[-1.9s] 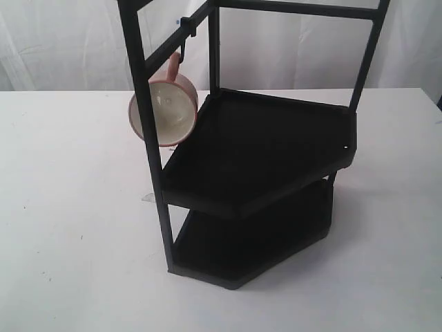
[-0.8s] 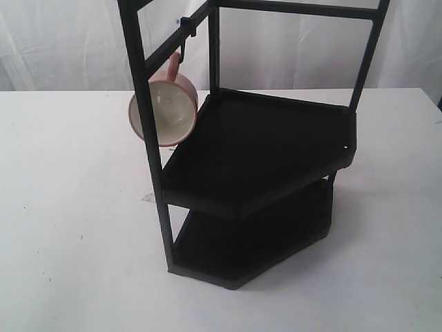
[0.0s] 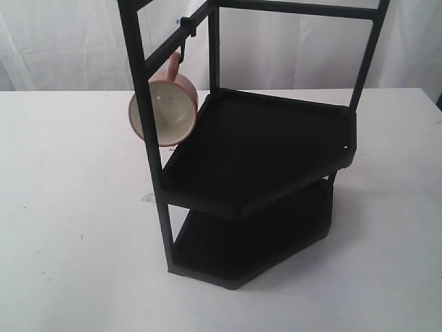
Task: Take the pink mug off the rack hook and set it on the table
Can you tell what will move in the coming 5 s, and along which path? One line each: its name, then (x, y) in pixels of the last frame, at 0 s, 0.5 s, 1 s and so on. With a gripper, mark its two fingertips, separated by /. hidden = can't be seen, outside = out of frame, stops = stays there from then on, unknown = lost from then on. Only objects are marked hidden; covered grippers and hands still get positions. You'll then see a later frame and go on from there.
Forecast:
black two-tier rack: (249, 159) (249, 159) (249, 159) (249, 159) (249, 159) (249, 159) (249, 159) (249, 159) (249, 159) (252, 162) (258, 165)
robot's left gripper: outside (12, 255)/(15, 256) (49, 235)/(51, 236) (67, 163)/(69, 165) (83, 132)/(108, 144) (101, 120)/(125, 131) (112, 110)/(147, 122) (108, 101)/(143, 112) (110, 104)/(143, 117) (135, 106)/(163, 130) (141, 102)/(151, 109)

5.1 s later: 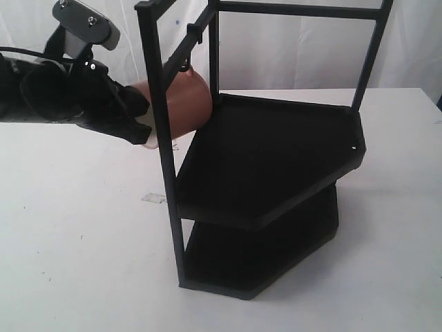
pink mug: (171, 104) (171, 104) (169, 104) (154, 103) (139, 101) (125, 106) (114, 135) (102, 164) (96, 188) (110, 191) (120, 199)
robot's left gripper: (141, 102)/(151, 109) (141, 104)/(151, 109) (138, 98)/(148, 103) (131, 82)/(140, 86) (89, 74)/(98, 78) (92, 105)/(100, 108) outside (29, 155)/(38, 159) (68, 165)/(76, 170) (86, 178)/(92, 182) (95, 184)/(101, 188)

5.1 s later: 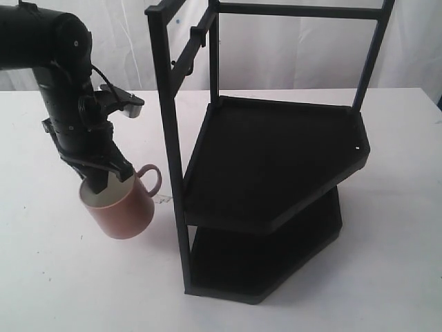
pink mug: (121, 201) (122, 208) (118, 210) stops
robot's left gripper: (95, 185)/(102, 190) (99, 192)/(105, 197) (97, 191)/(102, 196) (98, 189)/(103, 194) (95, 187)/(105, 197) (77, 159)/(94, 177) (15, 101)/(18, 103) outside outside outside outside

